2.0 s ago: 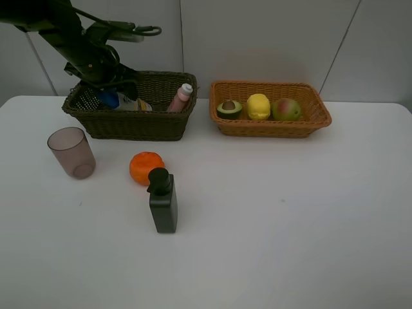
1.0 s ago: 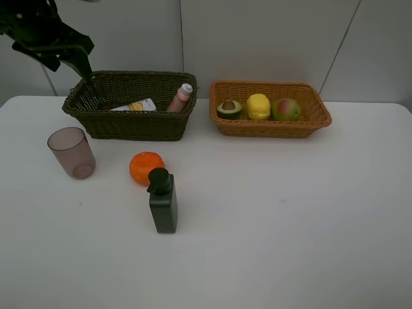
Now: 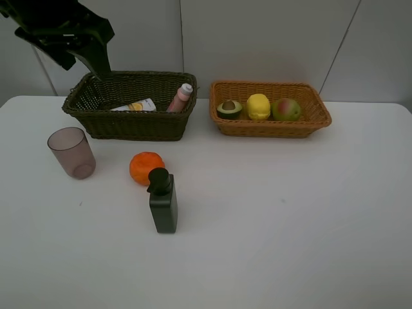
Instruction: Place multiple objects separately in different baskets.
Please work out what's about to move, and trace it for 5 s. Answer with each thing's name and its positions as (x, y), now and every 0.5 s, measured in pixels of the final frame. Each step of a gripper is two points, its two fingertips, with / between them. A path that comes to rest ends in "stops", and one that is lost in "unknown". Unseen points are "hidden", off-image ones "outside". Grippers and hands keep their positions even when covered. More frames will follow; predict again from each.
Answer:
gripper: (68, 70)/(105, 80) (106, 96)/(143, 108) (145, 122)/(182, 136) (152, 146)/(189, 160) (145, 169)/(183, 182) (145, 181)/(184, 193) (148, 188)/(188, 200) (151, 193)/(188, 203) (154, 195)/(182, 203) (156, 197)/(177, 203) (151, 197)/(172, 204)

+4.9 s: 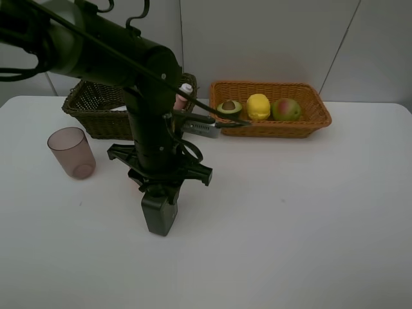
black pump bottle: (160, 203) (160, 199) (161, 148) (163, 97) (128, 65) (98, 55) (100, 61) (102, 73) (98, 81) (99, 87) (111, 102)
gripper: (151, 198)/(173, 204) (151, 194)/(172, 201) (152, 142)/(174, 149) (153, 90)/(175, 98) (120, 61)/(142, 69) (91, 50)/(110, 57) (94, 57)/(112, 63) (95, 70)/(112, 75) (91, 77)/(108, 82) (90, 83)/(108, 89) (84, 77)/(117, 89)

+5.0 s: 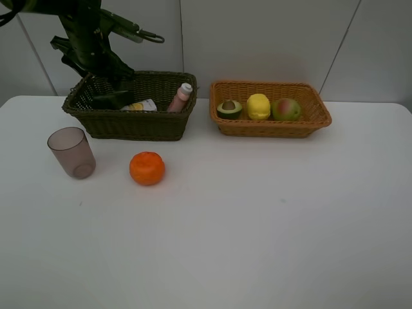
gripper: (84, 77)/(117, 89) (87, 80)/(120, 89) (83, 73)/(119, 84) (90, 79)/(126, 90) (107, 103)/(142, 118) (123, 127)/(158, 146) (130, 143)/(164, 162) (132, 150)/(165, 169) (133, 154)/(165, 174) (133, 158)/(163, 177) (132, 164)/(162, 182)

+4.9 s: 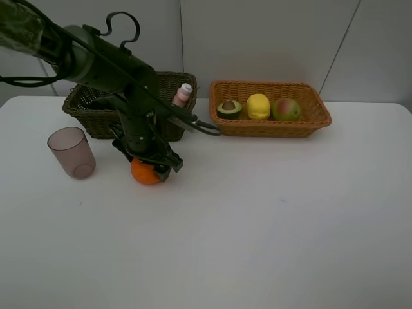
orange: (148, 168) (148, 169) (146, 168) (145, 167) (144, 168) (143, 165) (159, 152) (183, 121) (206, 77) (226, 50) (241, 61)
gripper: (133, 163)/(163, 182) (130, 165)/(160, 185) (129, 165)/(158, 184) (127, 166)/(156, 184) (127, 167)/(156, 184) (124, 165)/(156, 181) (141, 154)/(175, 167) (165, 123)/(202, 134) (188, 80)/(225, 87) (212, 53)/(245, 59) (234, 59)/(251, 78)

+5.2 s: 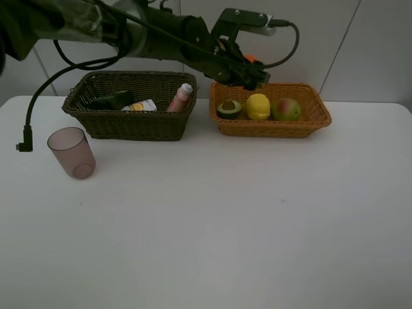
orange: (247, 68) (248, 69) (248, 66) (249, 64) (249, 106) (255, 113) stops
yellow lemon: (258, 108) (258, 108) (258, 108) (258, 108) (265, 106) stops
green-red mango: (286, 110) (286, 110) (286, 110) (286, 110) (292, 108) (296, 102) stops
gripper: (242, 64)/(252, 89) (255, 68)/(251, 94) (256, 66)/(251, 93) (258, 65)/(252, 92) (260, 63)/(252, 91) (260, 64)/(252, 91) (259, 67)/(252, 93) (259, 62)/(251, 89) (247, 43)/(243, 76) (173, 46)/(205, 69) (128, 36)/(168, 62)

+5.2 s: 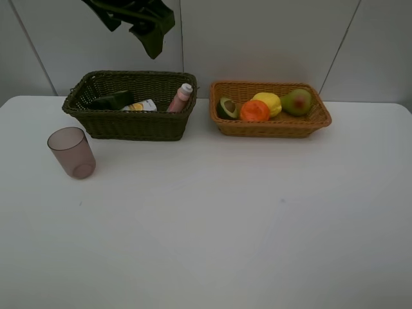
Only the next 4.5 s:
gripper: (112, 31)/(153, 59) (60, 62)/(105, 90) (42, 97)/(87, 120) (52, 117)/(92, 137) (60, 133)/(98, 150) (65, 144)/(101, 161) (69, 151)/(104, 167) (73, 154)/(98, 166) (81, 157)/(90, 163) (82, 157)/(89, 162)

